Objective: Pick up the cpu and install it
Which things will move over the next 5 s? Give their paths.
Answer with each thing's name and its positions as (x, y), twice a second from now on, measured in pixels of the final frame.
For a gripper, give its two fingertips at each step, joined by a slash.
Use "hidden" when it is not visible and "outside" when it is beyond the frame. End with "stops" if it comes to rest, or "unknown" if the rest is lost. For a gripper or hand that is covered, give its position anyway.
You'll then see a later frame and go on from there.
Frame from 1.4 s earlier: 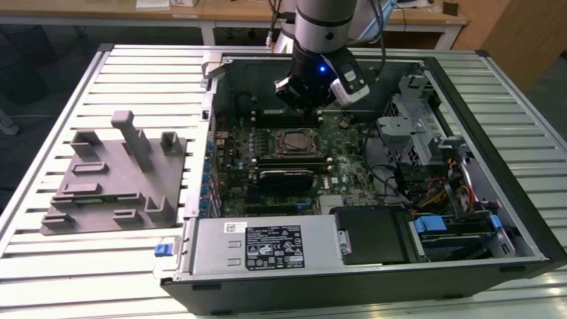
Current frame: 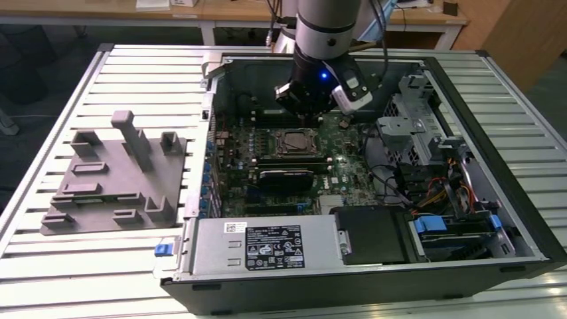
gripper: (306, 128)/(305, 128) (305, 129)/(305, 129) (305, 131)/(305, 131) (305, 134)/(305, 134) (303, 135)/(302, 135) (298, 138)/(298, 138) (298, 140)/(298, 140) (298, 142)/(297, 142) (297, 146)/(297, 146) (292, 147)/(292, 147) (291, 149)/(290, 149)

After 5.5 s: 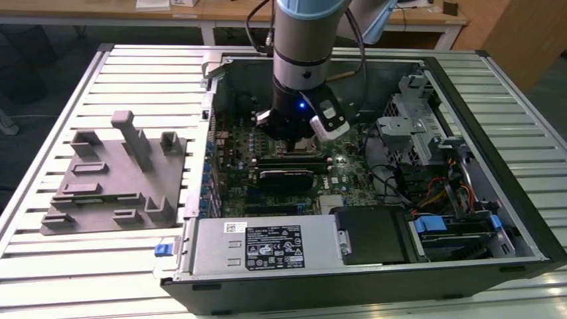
gripper: (289, 152)/(289, 152) (287, 154)/(287, 154) (287, 153)/(286, 153) (287, 155)/(286, 155) (286, 157)/(286, 157) (284, 159)/(283, 159) stops

